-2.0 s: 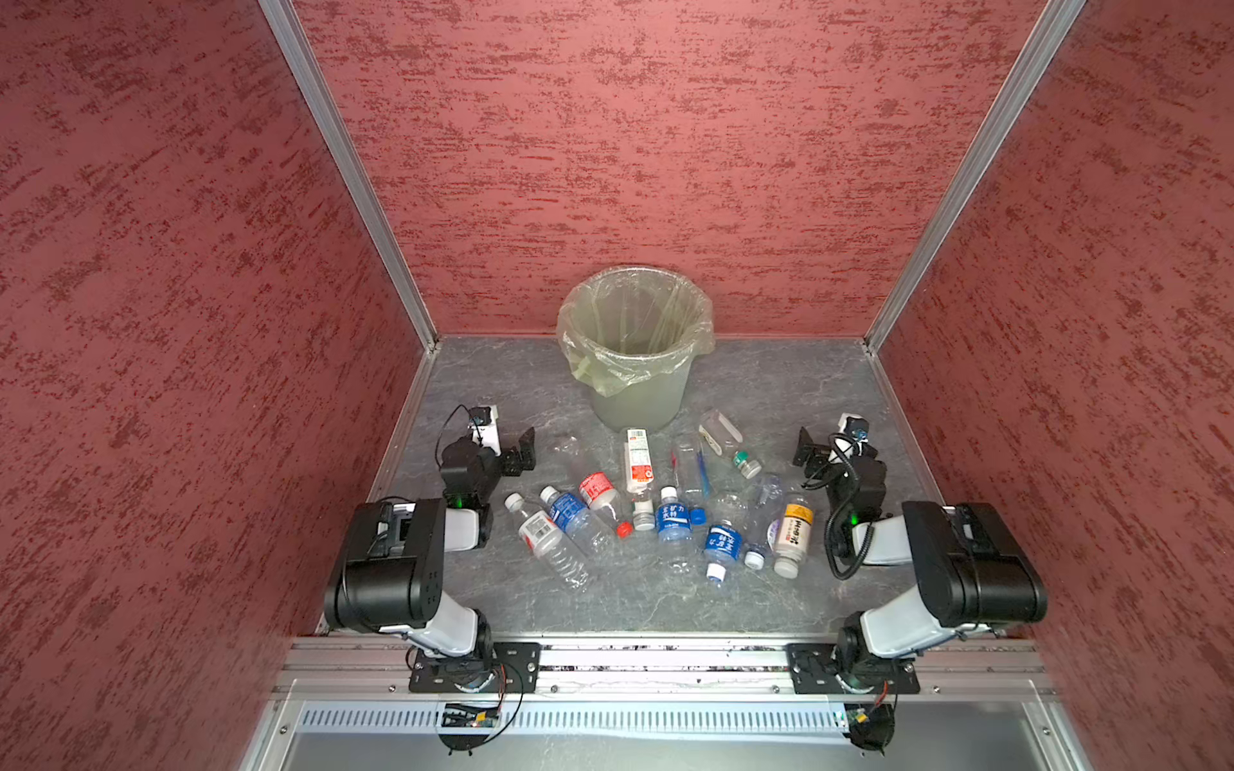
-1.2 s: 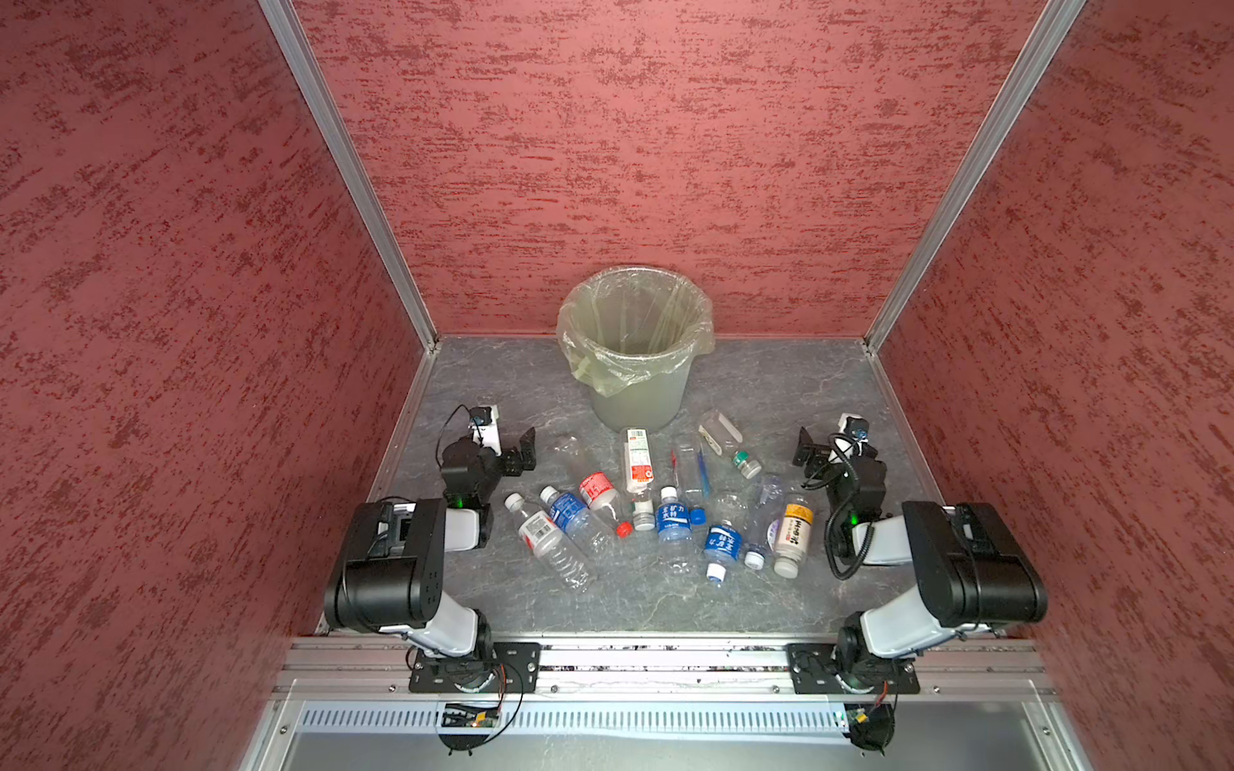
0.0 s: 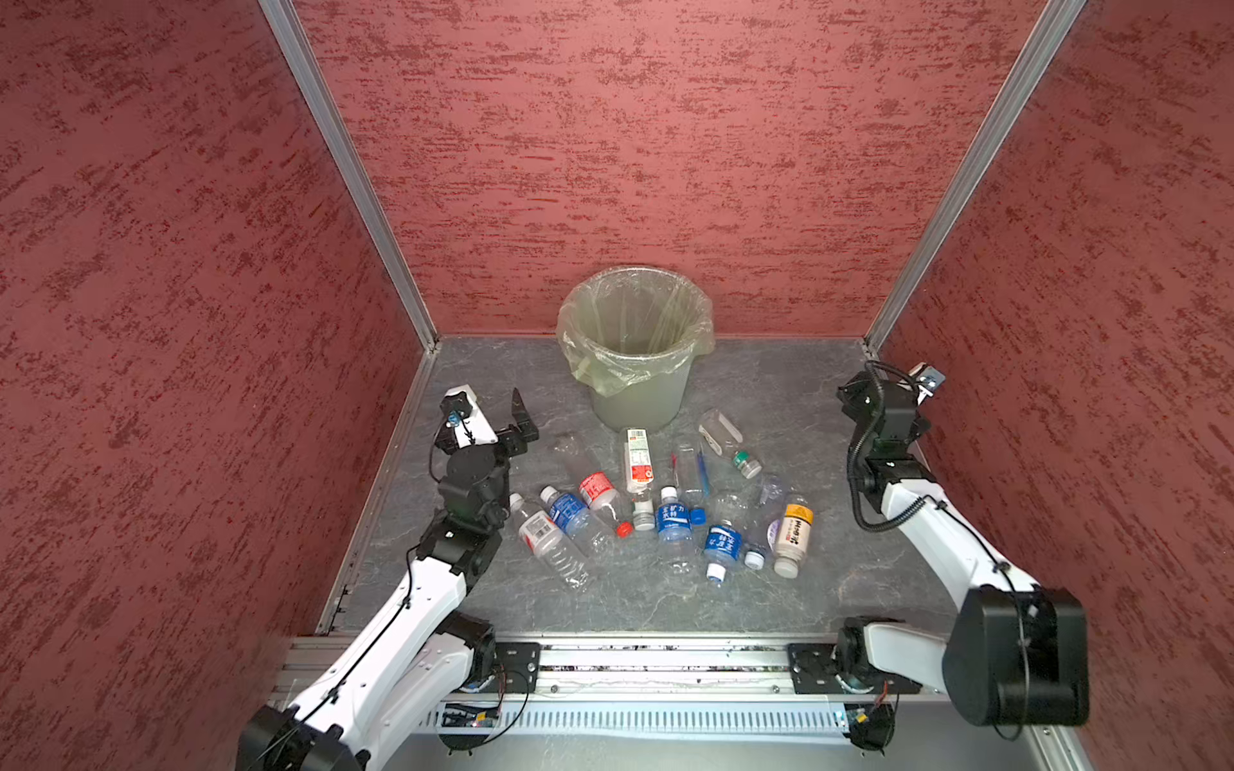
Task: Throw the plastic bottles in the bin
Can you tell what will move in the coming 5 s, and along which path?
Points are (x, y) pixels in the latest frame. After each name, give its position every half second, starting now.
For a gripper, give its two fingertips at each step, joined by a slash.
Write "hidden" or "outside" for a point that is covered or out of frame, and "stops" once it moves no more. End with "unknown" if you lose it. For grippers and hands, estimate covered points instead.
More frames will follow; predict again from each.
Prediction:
orange-label bottle: (794, 534) (794, 534) (794, 534) (794, 534) (794, 534) (795, 534) (796, 535) (794, 533) (790, 519) (767, 471) (745, 424)
robot's left gripper: (461, 407)/(516, 391) (490, 444)/(545, 433) (505, 499)/(554, 484) (508, 536)/(555, 518) (510, 544)/(556, 527) (512, 544)/(558, 527) (519, 543)/(564, 525) stops
robot's right gripper: (865, 374)/(908, 407) (805, 412)/(855, 436) (786, 476)/(836, 497) (781, 513)/(824, 532) (781, 518)/(819, 534) (785, 528)/(818, 543) (787, 528)/(817, 543) (783, 526)/(812, 539) (785, 518)/(811, 530) (761, 491)/(789, 496) (726, 472)/(756, 465)

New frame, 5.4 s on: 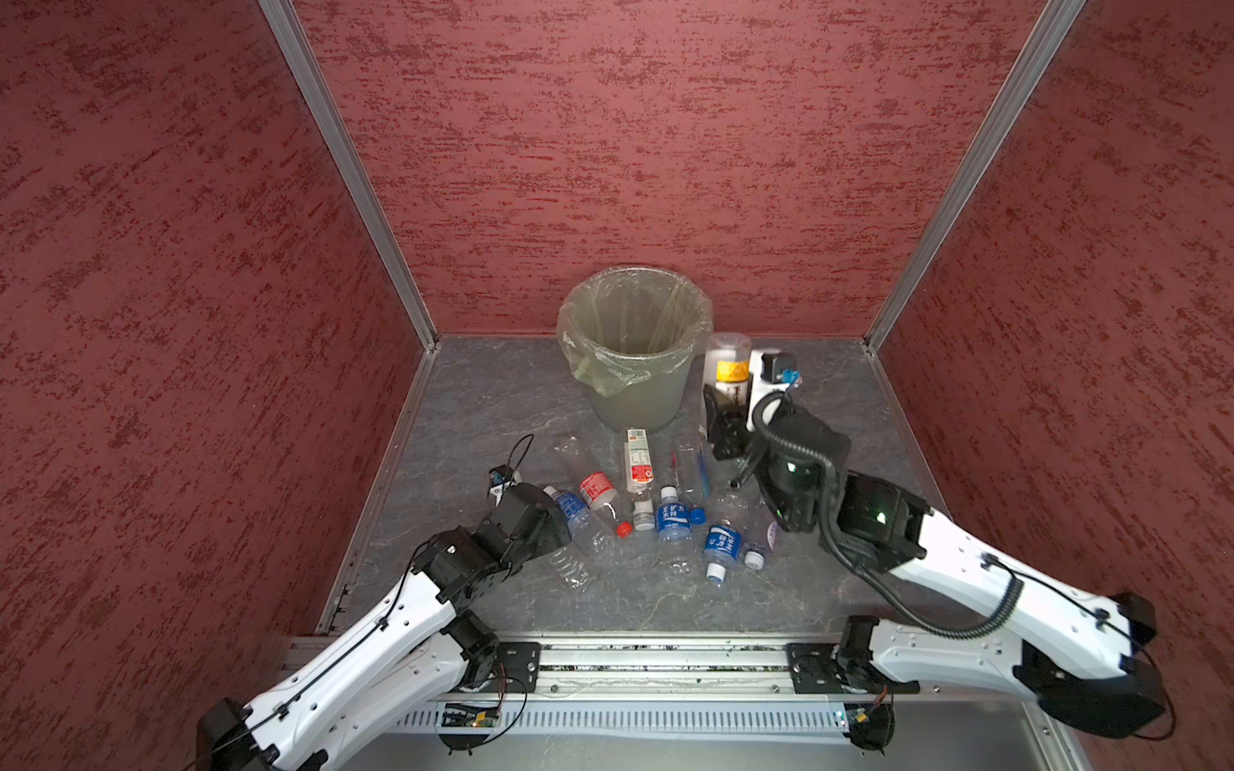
orange-label bottle: (727, 385) (639, 293) hidden hidden hidden hidden hidden hidden hidden hidden hidden
white-cap water bottle with red-white label: (548, 542) (548, 542) (548, 542) (548, 542) (548, 542) (548, 542) (546, 543) (544, 545) (540, 547) (535, 536) (528, 497)
robot's left gripper: (518, 534)/(564, 517) (523, 543)/(567, 527) (521, 545)/(565, 528) (523, 545)/(564, 529) (522, 554)/(563, 530) (527, 558)/(564, 535) (534, 556)/(564, 539) (535, 555)/(567, 540) (532, 563)/(564, 547) (532, 551)/(555, 540) (524, 521)/(546, 511)
robot's right gripper: (708, 386)/(742, 382) (650, 248)/(696, 254) (700, 251)/(749, 259) (712, 310)/(761, 316) (728, 369)/(776, 373) (739, 413)/(786, 415) (732, 434)/(779, 433) (719, 451)/(764, 447) (713, 454)/(758, 450) (705, 456)/(750, 452) (697, 457)/(742, 451)

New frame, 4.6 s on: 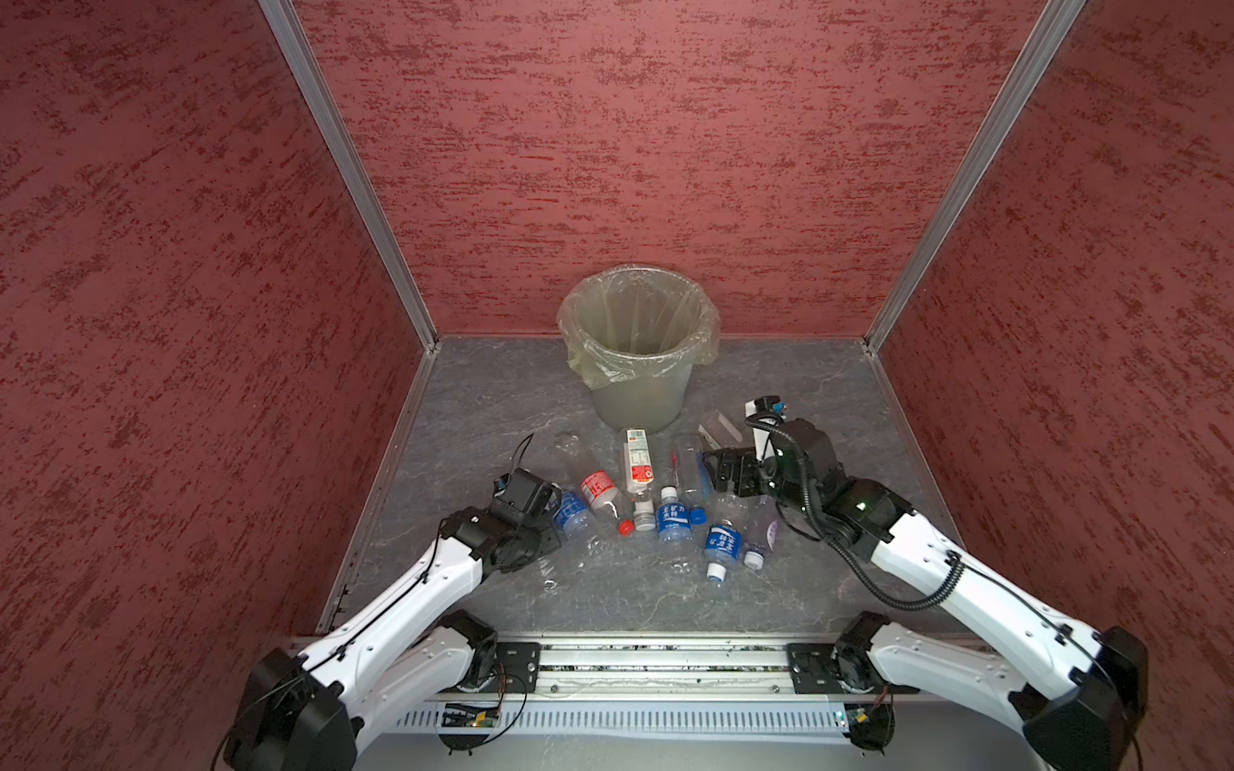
white-cap water bottle with red-white label: (534, 534) (526, 488) (536, 457) (532, 425) (511, 412) (553, 308) (636, 302) (634, 366) stops
robot's left gripper: (531, 547)/(553, 536) (523, 514)/(546, 504) (535, 486)/(558, 479) (540, 437)/(565, 435) (520, 425)/(545, 429) (552, 357)/(579, 360) (578, 265)/(620, 259) (552, 246)/(600, 246) (547, 318)/(593, 316) (544, 378)/(588, 379) (543, 440)/(585, 439)
robot's right gripper: (702, 458)/(747, 452) (698, 456)/(743, 450) (705, 455)/(752, 451) (704, 444)/(752, 445) (705, 437)/(753, 438) (709, 439)/(757, 438) (717, 437)/(765, 438) (707, 440)/(756, 442) (693, 437)/(741, 438) (676, 445)/(723, 442) (667, 446)/(713, 441)

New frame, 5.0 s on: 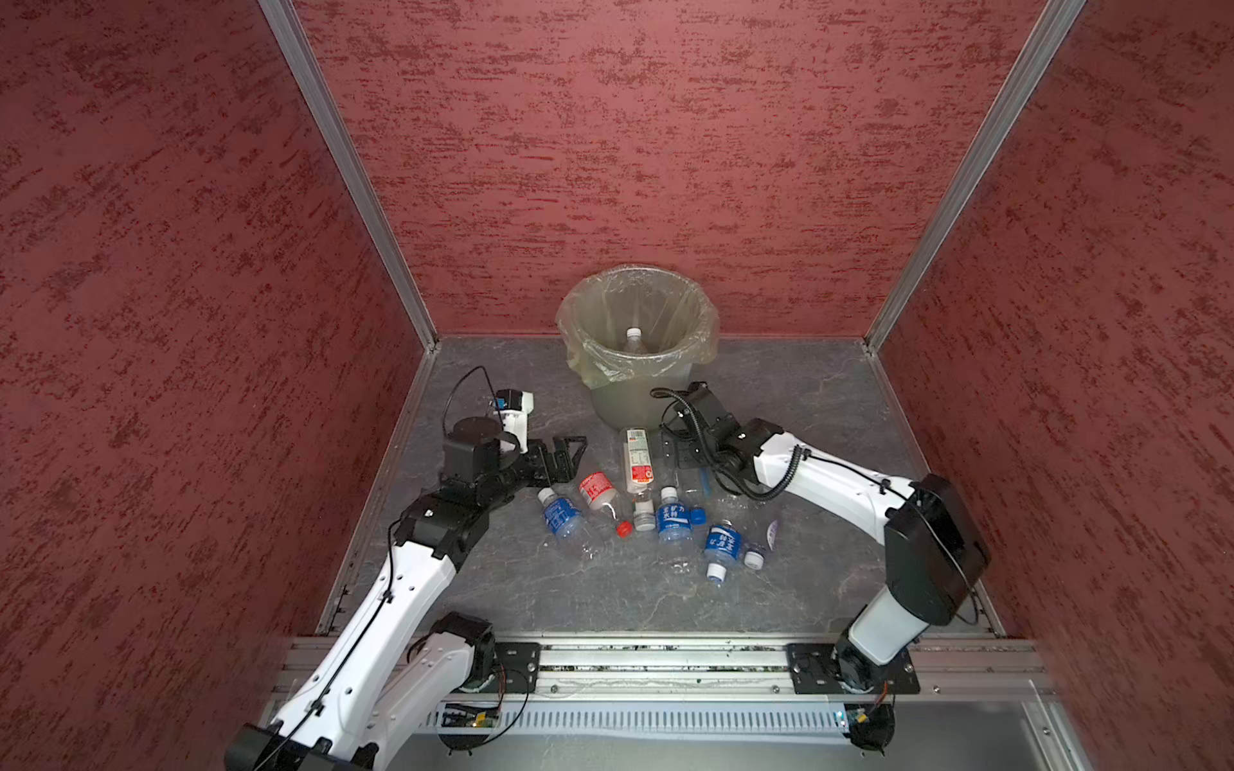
square clear bottle with blue cap: (690, 478) (690, 478) (690, 478) (690, 478) (690, 478) (691, 477) (694, 476) (704, 475) (717, 472) (736, 467) (742, 466)
robot's left gripper: (543, 442)/(585, 441) (546, 468)/(586, 465) (547, 482)/(586, 478) (549, 491)/(587, 486) (550, 493)/(589, 487) (552, 494)/(590, 489) (553, 495)/(591, 490) (553, 495)/(591, 490) (555, 496)/(594, 491) (562, 498)/(602, 493) (570, 493)/(611, 488)
robot's right gripper: (668, 446)/(713, 441) (671, 447)/(716, 443) (669, 456)/(713, 451) (668, 461)/(711, 456) (672, 465)/(710, 459) (677, 466)/(703, 462) (680, 467)/(704, 464) (684, 458)/(707, 455) (699, 449)/(722, 446) (721, 446)/(745, 441) (728, 450)/(750, 441)

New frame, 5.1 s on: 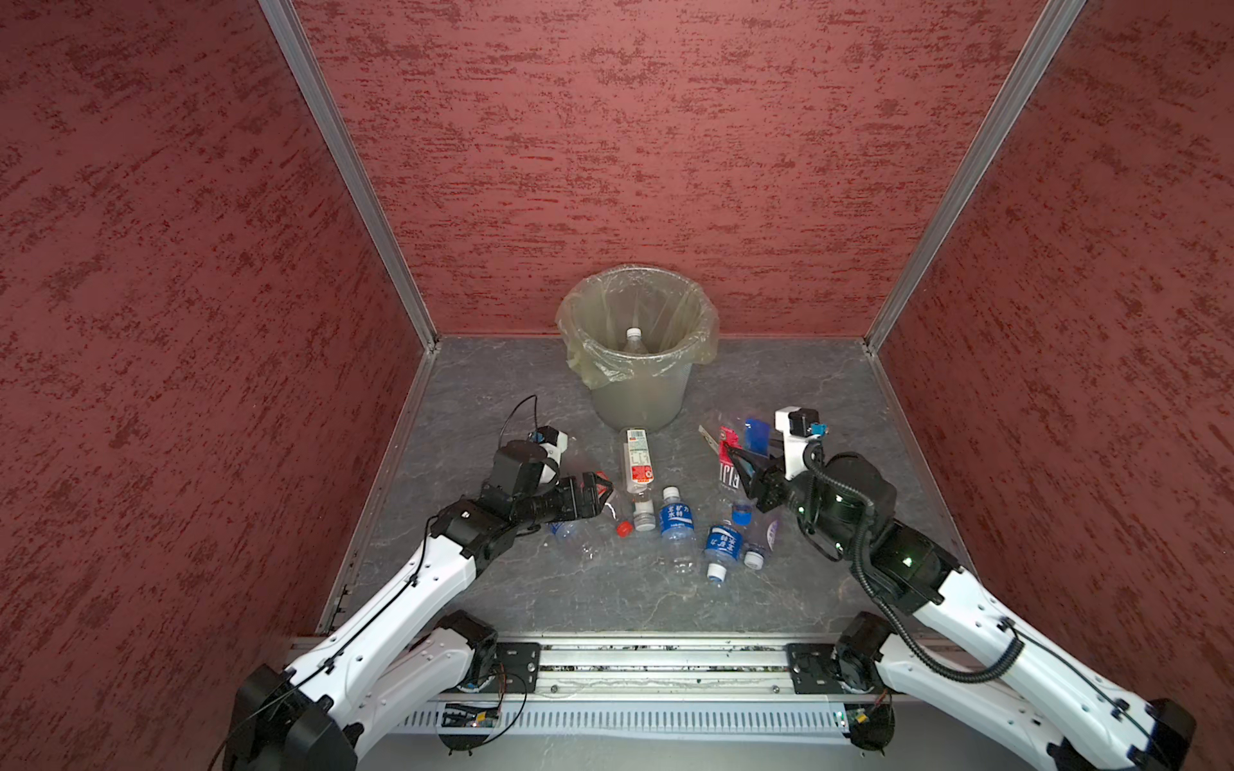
square clear bottle with blue cap: (742, 466) (738, 447) (667, 272) (644, 341) hidden hidden hidden hidden hidden hidden hidden
robot's left gripper: (570, 493)/(611, 488) (572, 492)/(614, 487) (564, 498)/(605, 491) (557, 502)/(598, 496) (549, 508)/(591, 497) (549, 507)/(592, 497) (547, 503)/(590, 493) (545, 501)/(589, 489) (559, 480)/(603, 470) (597, 461)/(642, 460) (615, 460)/(660, 463)
robot's right gripper: (728, 450)/(750, 440) (720, 432)/(745, 421) (649, 252)/(697, 244) (647, 251)/(698, 244) (660, 248)/(713, 242) (674, 264)/(728, 257) (690, 290)/(744, 285) (710, 324)/(763, 320) (725, 388)/(772, 387) (733, 422)/(778, 425) (730, 453)/(776, 456)

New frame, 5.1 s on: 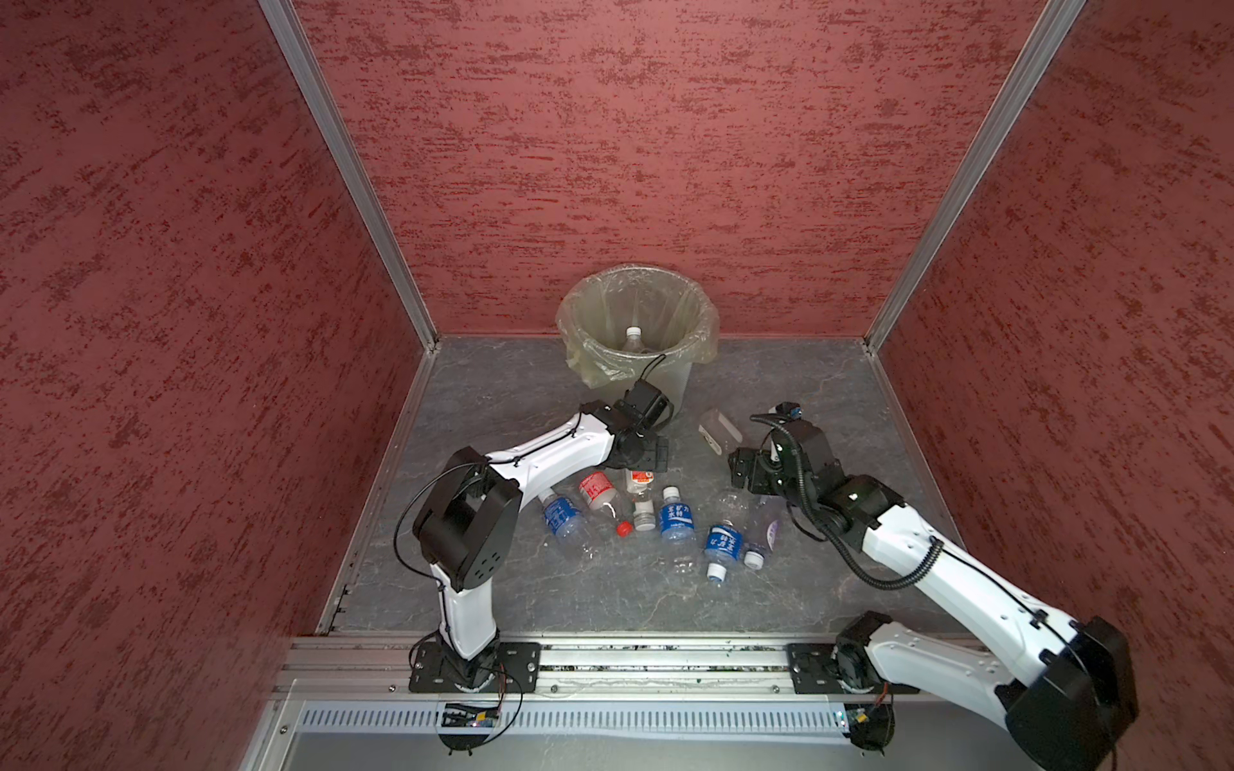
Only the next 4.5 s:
square bottle with white label: (640, 476) (640, 476) (641, 477) (644, 481) (644, 482) (635, 485) (596, 469) (575, 402) (605, 336) hidden
robot's left gripper: (614, 458)/(658, 460) (614, 462)/(654, 465) (622, 470)/(657, 474) (633, 473)/(660, 478) (634, 474)/(660, 480) (626, 467)/(653, 473) (595, 462)/(623, 469) (554, 413)/(585, 422) (581, 251)/(633, 256) (570, 266)/(620, 270)

